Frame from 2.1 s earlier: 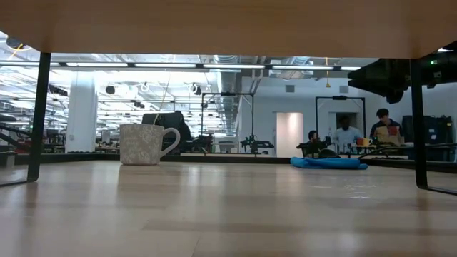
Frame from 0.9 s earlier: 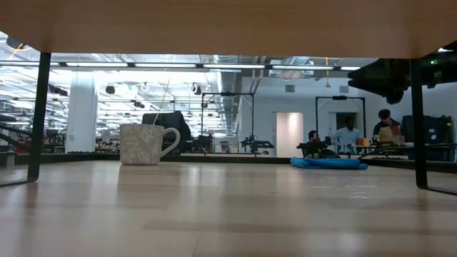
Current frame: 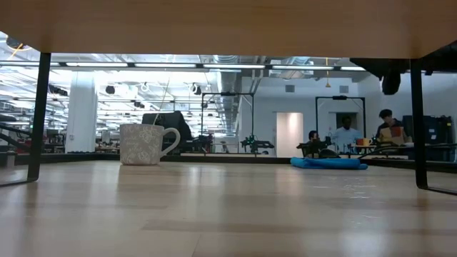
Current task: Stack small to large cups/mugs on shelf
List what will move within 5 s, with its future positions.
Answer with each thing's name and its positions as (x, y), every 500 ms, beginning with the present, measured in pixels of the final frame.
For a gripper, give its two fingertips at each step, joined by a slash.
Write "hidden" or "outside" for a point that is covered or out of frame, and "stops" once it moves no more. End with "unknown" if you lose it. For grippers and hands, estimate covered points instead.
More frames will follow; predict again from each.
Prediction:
left gripper: outside outside outside outside outside (121, 45)/(127, 36) (131, 57)/(138, 48) (135, 82)/(144, 73) (130, 109)/(142, 102) (128, 114)/(140, 107) (128, 114)/(140, 107)

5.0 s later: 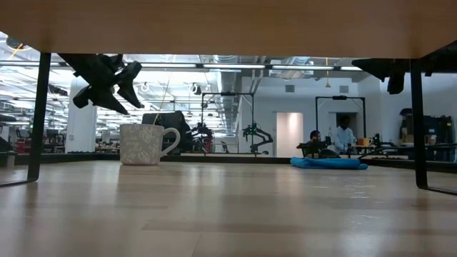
patterned gray mug: (146, 144) (146, 144) (148, 144) (153, 144) (164, 134) (181, 137) (190, 139) (196, 140) (199, 142) stops
left gripper: (128, 114)/(140, 107) (119, 121)/(132, 116) (122, 129)/(133, 124) (131, 137)/(138, 132) (147, 131)/(150, 128) (165, 131)/(168, 129) (174, 130)/(178, 128) (181, 129)/(185, 127) (185, 129)/(189, 127) (184, 129)/(189, 127) (191, 127)/(197, 123)

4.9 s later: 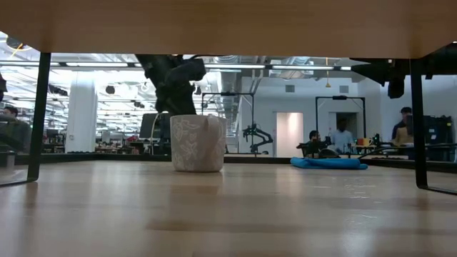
left gripper: (189, 128)/(195, 125) (200, 123)/(204, 117) (202, 124)/(208, 114) (226, 74)/(229, 57) (226, 49)/(231, 31) outside outside outside (195, 113)/(225, 106) (186, 123)/(215, 117) (181, 131)/(208, 127)

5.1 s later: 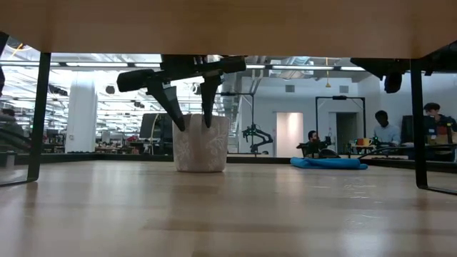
patterned gray mug: (201, 143) (202, 143) (202, 143) (206, 143) (209, 143) stops
left gripper: (182, 131)/(208, 128) (184, 131)/(209, 128) (185, 129)/(206, 129) (189, 128)/(203, 129) stops

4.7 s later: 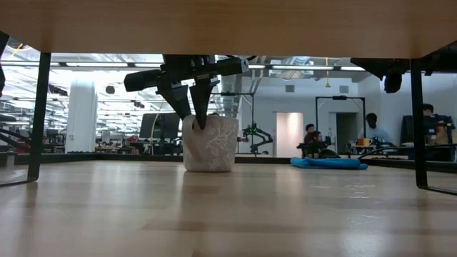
patterned gray mug: (210, 143) (210, 143) (210, 143) (210, 143) (210, 108) (225, 54) hidden hidden hidden hidden hidden
left gripper: (192, 128)/(203, 129) (192, 128)/(203, 129) (192, 128)/(202, 129) (192, 128)/(202, 128) (193, 91)/(203, 91) outside outside outside outside outside outside

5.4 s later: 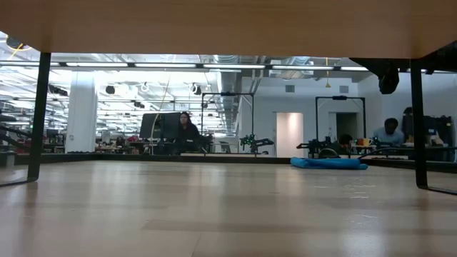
right gripper: (348, 46)/(348, 58) (348, 46)/(348, 58) (348, 46)/(348, 58) (348, 46)/(348, 58) (348, 46)/(348, 58) (347, 34)/(348, 47) (347, 16)/(347, 30) outside outside outside outside

